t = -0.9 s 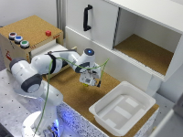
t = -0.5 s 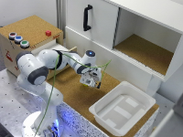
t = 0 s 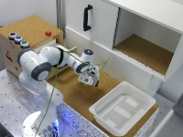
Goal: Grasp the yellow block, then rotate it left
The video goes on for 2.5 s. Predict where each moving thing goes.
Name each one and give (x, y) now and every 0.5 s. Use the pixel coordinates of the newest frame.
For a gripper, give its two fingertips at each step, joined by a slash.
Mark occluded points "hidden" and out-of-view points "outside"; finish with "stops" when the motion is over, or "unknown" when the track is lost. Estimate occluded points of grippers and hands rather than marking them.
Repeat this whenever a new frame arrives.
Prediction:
yellow block: (85, 83) (85, 83) (87, 80) (86, 79) (85, 82) (85, 83)
gripper: (91, 81)/(83, 78) (89, 80)/(86, 79) (90, 76)/(87, 75) (88, 76)/(85, 77) (87, 77)/(85, 79) (87, 75)/(83, 79)

